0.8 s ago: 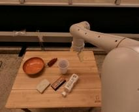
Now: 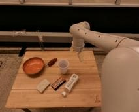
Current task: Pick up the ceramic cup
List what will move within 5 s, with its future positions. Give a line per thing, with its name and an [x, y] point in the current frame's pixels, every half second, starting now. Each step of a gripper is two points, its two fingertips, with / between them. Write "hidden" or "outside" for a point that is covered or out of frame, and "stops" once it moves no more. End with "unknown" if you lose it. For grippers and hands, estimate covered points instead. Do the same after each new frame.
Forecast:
translucent white cup: [63, 66] [63, 66] [63, 66] [63, 66] [63, 66] [63, 66] [63, 66] [63, 66] [63, 67] [65, 66] [66, 63]
robot's right gripper: [80, 62]/[70, 53] [80, 62]/[70, 53] [80, 62]/[70, 53] [80, 62]/[70, 53] [79, 64]/[69, 54] [75, 69]/[64, 60] [73, 72]/[62, 63] [73, 74]/[62, 66] [70, 73]/[63, 68] [68, 69]/[67, 68] [68, 63]/[68, 63]

